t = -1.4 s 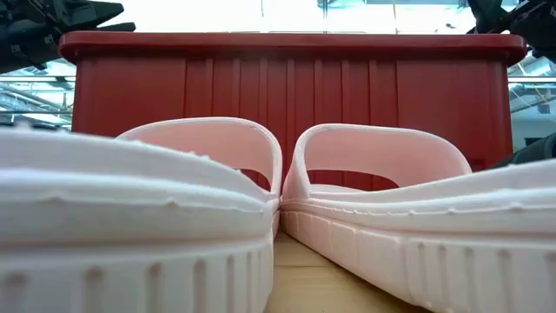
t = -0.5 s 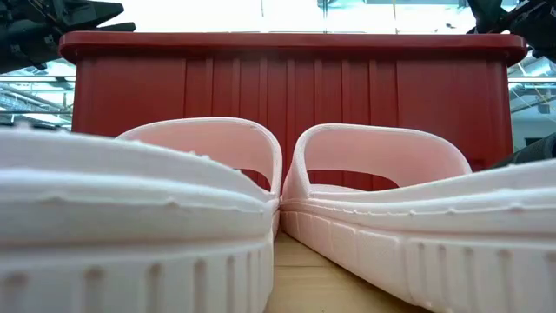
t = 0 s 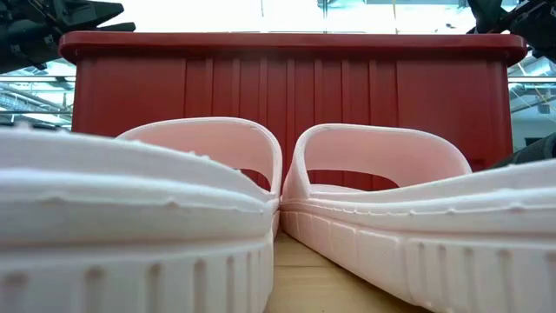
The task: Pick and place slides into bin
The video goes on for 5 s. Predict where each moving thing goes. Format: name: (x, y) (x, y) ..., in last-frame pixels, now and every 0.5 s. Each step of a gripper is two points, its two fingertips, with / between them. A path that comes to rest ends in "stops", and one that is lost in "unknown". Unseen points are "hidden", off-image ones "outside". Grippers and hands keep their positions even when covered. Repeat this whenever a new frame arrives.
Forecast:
right gripper: (467, 0)/(467, 34) (467, 0)/(467, 34) (467, 0)/(467, 34) (467, 0)/(467, 34) (467, 0)/(467, 34) (467, 0)/(467, 34) (467, 0)/(468, 34) (467, 0)/(468, 34) (465, 0)/(469, 34) (458, 0)/(470, 32) (452, 0)/(471, 31)

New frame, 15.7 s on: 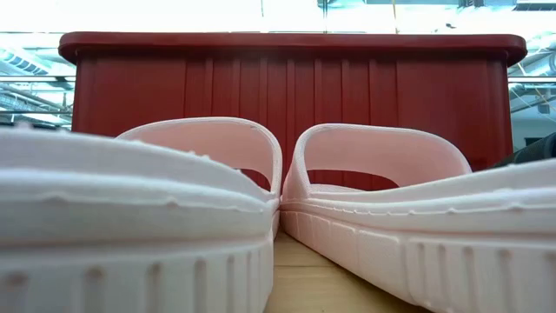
black slide sandal: hidden hidden hidden hidden hidden hidden hidden hidden hidden (403, 2) (385, 7)

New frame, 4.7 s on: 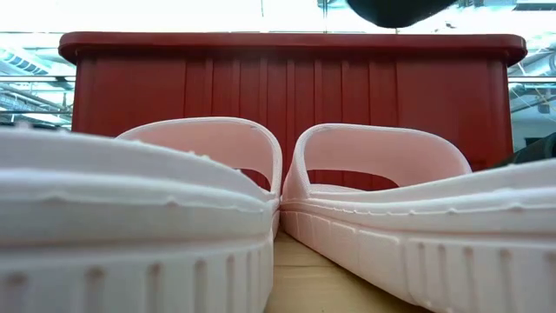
black slide sandal: (403, 2) (374, 10) (387, 42) hidden hidden hidden hidden hidden hidden hidden hidden
red plastic bin: (293, 122) (293, 122) (293, 122) (295, 122) (298, 122) (303, 122) (307, 122) stops
left gripper: outside outside (184, 0)/(181, 0) (189, 6)/(186, 10) (194, 11)/(191, 21) (197, 15)/(194, 27) (197, 14)/(194, 27) stops
right gripper: outside outside (379, 7)/(392, 10) (372, 41)/(385, 46) (365, 75)/(378, 82) (361, 104)/(373, 111) (358, 114)/(371, 122) (355, 110)/(367, 117) (354, 108)/(366, 116) (350, 113)/(371, 124) (346, 111)/(375, 127)

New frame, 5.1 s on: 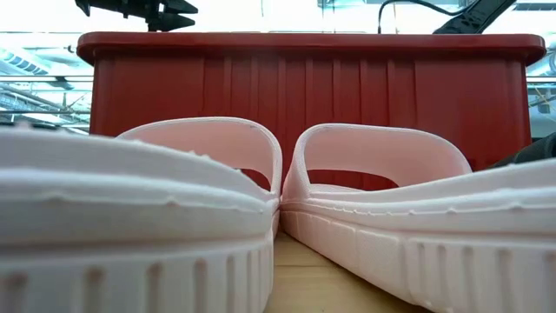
left gripper: (198, 10)/(195, 23) (198, 12)/(195, 24) (198, 13)/(196, 25) (199, 8)/(199, 20) (200, 0)/(201, 7) (193, 0)/(195, 0) (181, 0)/(182, 0) outside outside outside outside
right gripper: (346, 110)/(375, 128) (362, 83)/(388, 98) (369, 57)/(391, 70) (368, 25)/(378, 39) (366, 0)/(361, 17) outside outside outside outside outside outside

